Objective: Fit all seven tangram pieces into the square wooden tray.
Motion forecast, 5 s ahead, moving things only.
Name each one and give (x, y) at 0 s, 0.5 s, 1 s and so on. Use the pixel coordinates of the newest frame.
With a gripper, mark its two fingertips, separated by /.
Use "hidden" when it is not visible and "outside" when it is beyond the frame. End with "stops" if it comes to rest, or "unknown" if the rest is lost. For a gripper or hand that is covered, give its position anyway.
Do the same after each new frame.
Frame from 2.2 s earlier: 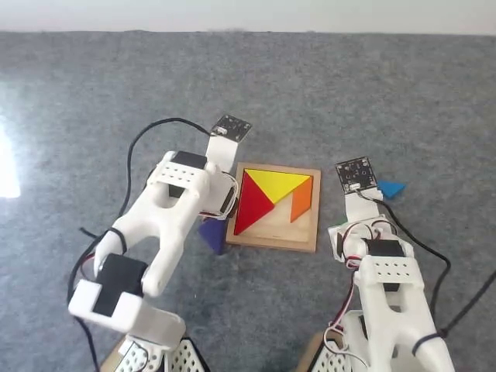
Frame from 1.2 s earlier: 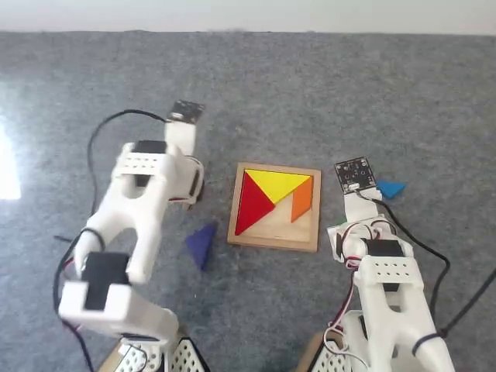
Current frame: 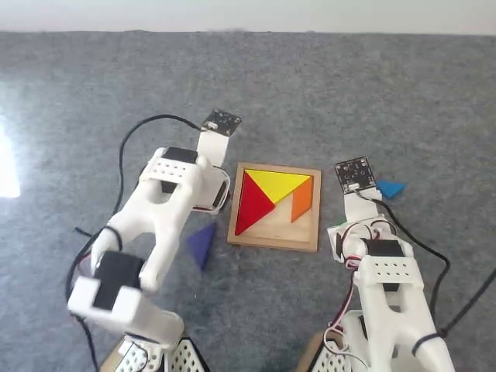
left gripper: (190, 205)/(208, 211) (180, 200)/(199, 206) (168, 194)/(187, 199) (161, 190)/(180, 194) (160, 191)/(177, 195) (160, 191)/(175, 195) (200, 195)/(213, 201) (239, 199)/(250, 208) (252, 203)/(264, 212) (265, 207)/(277, 216) (267, 206)/(279, 215)

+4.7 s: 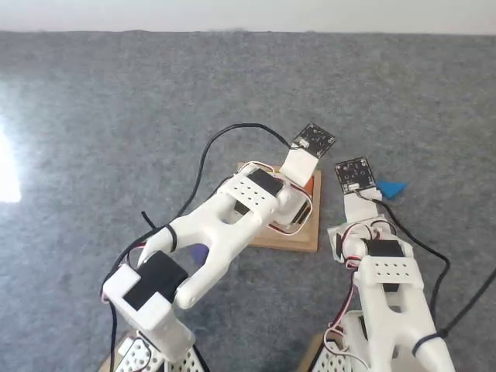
left gripper: (270, 208)/(282, 218) (265, 205)/(277, 214) (266, 208)/(277, 218) (264, 212)/(275, 223) (262, 213)/(274, 224) (260, 208)/(273, 219) (259, 205)/(272, 216) (259, 209)/(273, 221) (265, 211)/(278, 223) (266, 212)/(279, 223) (259, 218)/(270, 228)

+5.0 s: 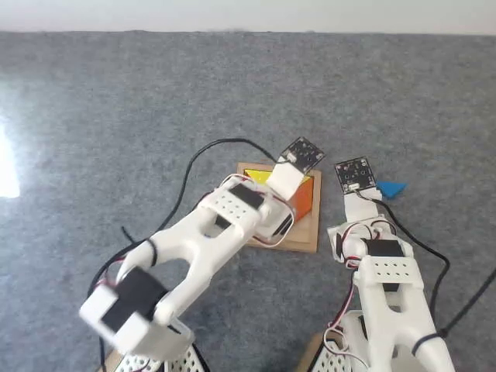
small brown triangle: hidden (277, 217) (277, 217) (277, 217) hidden (280, 231) (280, 231) (280, 231) (288, 226) stops
left gripper: (259, 218)/(270, 228) (243, 219)/(253, 228) (253, 212)/(262, 220) (267, 212)/(275, 219) (277, 218)/(284, 226) (246, 204)/(253, 211) (242, 222)/(249, 229) (250, 231)/(257, 238) (262, 226)/(269, 233) (273, 213)/(280, 220) (270, 205)/(277, 212)
right gripper: (350, 242)/(360, 239) (350, 242)/(360, 239) (350, 242)/(360, 239) (350, 242)/(360, 239) (350, 242)/(360, 239) (350, 242)/(360, 239) (378, 239)/(387, 239) stops

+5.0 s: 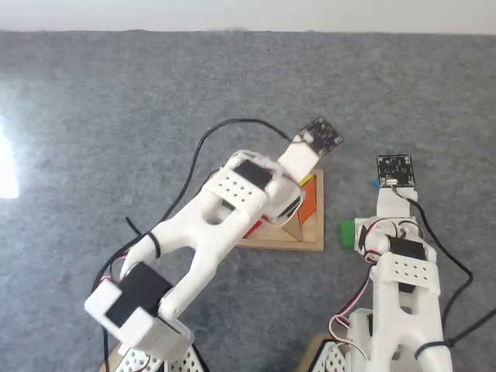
small brown triangle: (292, 225) (296, 229) (297, 230) hidden hidden hidden hidden hidden (298, 202) stops
left gripper: (270, 205)/(277, 212) (270, 225)/(277, 232) (270, 224)/(277, 231) (279, 229)/(286, 236) (279, 223)/(286, 230) (276, 215)/(283, 222) (277, 207)/(284, 214) (241, 205)/(249, 210) (179, 207)/(189, 209) (167, 210)/(177, 210) (168, 212)/(178, 213)
right gripper: (374, 238)/(384, 238) (374, 238)/(384, 238) (372, 237)/(382, 237) (381, 239)/(390, 239) (383, 239)/(392, 240) (383, 239)/(392, 240) (381, 239)/(390, 239) (374, 238)/(383, 238) (365, 238)/(374, 237) (353, 241)/(362, 239) (344, 239)/(354, 235)

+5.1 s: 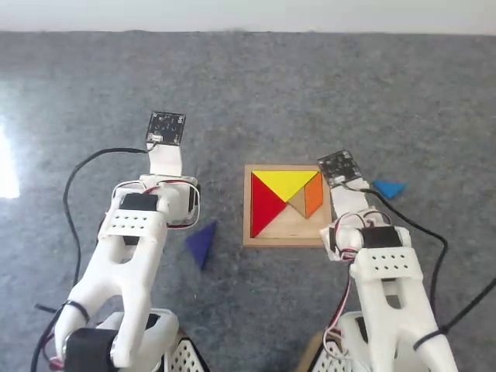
right gripper: (343, 238)/(353, 234) (345, 236)/(363, 230) (344, 235)/(369, 227) (343, 233)/(370, 226) (341, 230)/(368, 226) (343, 228)/(366, 222) (315, 228)/(337, 219) (288, 228)/(308, 215) (277, 228)/(296, 214) stops

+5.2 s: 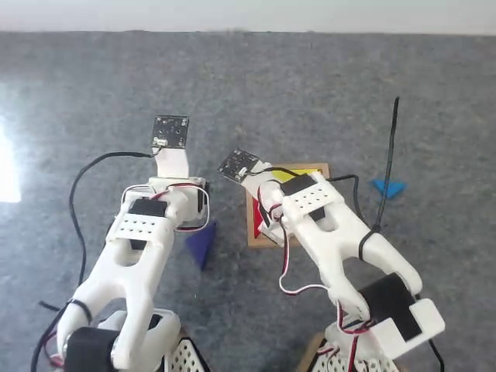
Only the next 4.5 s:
right gripper: (281, 227)/(300, 213) (281, 227)/(300, 213) (283, 225)/(301, 211) (287, 227)/(304, 214) (290, 234)/(304, 223) (289, 235)/(302, 225) (289, 236)/(300, 227) (296, 229)/(306, 222) (299, 221)/(309, 215) (314, 221)/(324, 216)

